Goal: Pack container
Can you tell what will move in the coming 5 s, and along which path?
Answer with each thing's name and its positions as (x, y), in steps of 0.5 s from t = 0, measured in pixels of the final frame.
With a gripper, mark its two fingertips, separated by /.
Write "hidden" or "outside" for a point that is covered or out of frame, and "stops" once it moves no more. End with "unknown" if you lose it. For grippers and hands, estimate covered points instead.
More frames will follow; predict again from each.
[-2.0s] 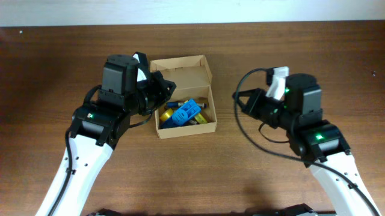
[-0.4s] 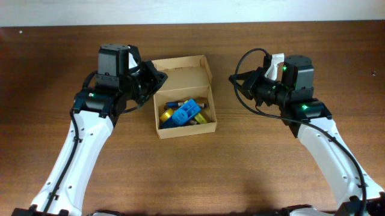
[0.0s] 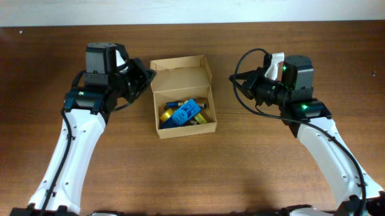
cardboard box with hinged lid: (183, 97) (183, 97) (183, 97) (183, 96) (183, 96) (183, 89) (183, 88) (183, 91) (183, 98) (182, 107) (181, 115)
robot's left gripper: (154, 73)/(154, 73) (146, 84)/(146, 84) (137, 86)/(137, 86) (146, 90)/(146, 90) (155, 82)/(155, 82) (156, 77)/(156, 77) (157, 72)/(157, 72) (160, 61)/(160, 61) (164, 62)/(164, 62) (167, 63)/(167, 63) (169, 72)/(169, 72)
robot's right gripper: (231, 77)/(231, 77) (226, 80)/(226, 80) (226, 83)/(226, 83) (218, 86)/(218, 86) (211, 77)/(211, 77) (205, 70)/(205, 70) (205, 72)/(205, 72) (206, 72)/(206, 72) (206, 67)/(206, 67) (209, 78)/(209, 78) (191, 114)/(191, 114)

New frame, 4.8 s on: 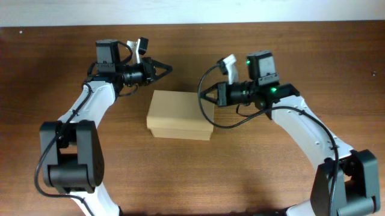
robot's left gripper: (172, 69)/(172, 69) (161, 77)/(161, 77) (150, 91)/(150, 91) (148, 93)/(148, 93) (151, 93)/(151, 93) (152, 80)/(152, 80) (127, 93)/(156, 91) (84, 159)/(125, 164) (86, 180)/(127, 187) (85, 185)/(126, 190) (80, 157)/(120, 157)
robot's right gripper: (200, 97)/(200, 97) (187, 125)/(187, 125) (186, 129)/(186, 129) (187, 130)/(187, 130) (189, 129)/(189, 129) (181, 107)/(181, 107) (205, 105)/(235, 83) (269, 168)/(302, 139) (281, 187)/(316, 158) stops

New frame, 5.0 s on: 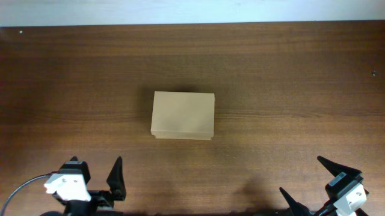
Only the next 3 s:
robot's left gripper: (80, 157)/(120, 157) (96, 151)/(130, 153) (102, 158)/(133, 159) stops
robot's right gripper: (281, 187)/(316, 158) (281, 187)/(316, 158) (281, 187)/(316, 158) (280, 190)/(315, 161) (269, 164)/(303, 149) (267, 163)/(298, 156) (264, 162)/(293, 159)

